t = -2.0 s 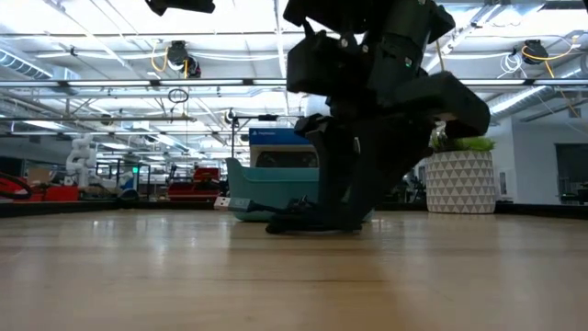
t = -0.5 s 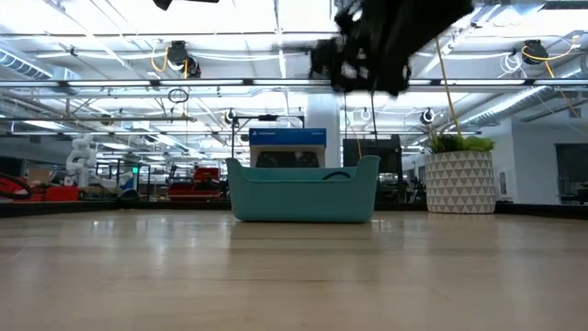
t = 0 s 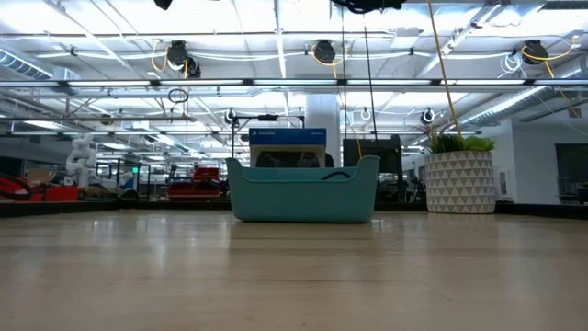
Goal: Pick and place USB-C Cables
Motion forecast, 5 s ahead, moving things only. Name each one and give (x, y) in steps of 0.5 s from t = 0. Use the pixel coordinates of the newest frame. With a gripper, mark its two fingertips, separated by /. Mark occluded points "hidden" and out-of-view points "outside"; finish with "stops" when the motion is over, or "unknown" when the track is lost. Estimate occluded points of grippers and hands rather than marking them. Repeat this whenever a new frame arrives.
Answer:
coiled black USB cable: (366, 3) (360, 4) (347, 20) (312, 88) (306, 134) (312, 164) (311, 176) stops
robot's right gripper: outside outside (353, 2)/(352, 4) (320, 85)/(319, 86) (315, 133)/(314, 133) (320, 162)/(320, 162) (321, 153)/(319, 154) (333, 70)/(328, 78) (409, 24)/(397, 39) (451, 21)/(431, 35) (447, 47)/(446, 47)

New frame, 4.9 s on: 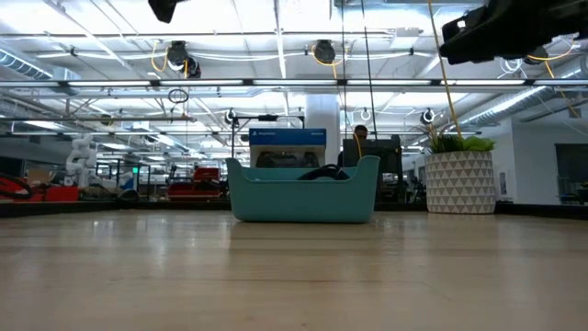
robot's left gripper: outside (231, 34)/(229, 29) (222, 61)/(221, 61) (182, 77)/(182, 77) (170, 71)/(170, 70) (170, 72)/(170, 72) (170, 75)/(170, 75) (170, 73)/(170, 73) (174, 89)/(174, 89) (162, 76)/(162, 76) (148, 72)/(148, 72)
robot's right gripper: (444, 40)/(441, 41) (463, 64)/(463, 64) (473, 85)/(473, 85) (474, 78)/(474, 78) (472, 59)/(472, 59) (479, 55)/(479, 55) (471, 73)/(471, 73) (464, 79)/(464, 79) stops

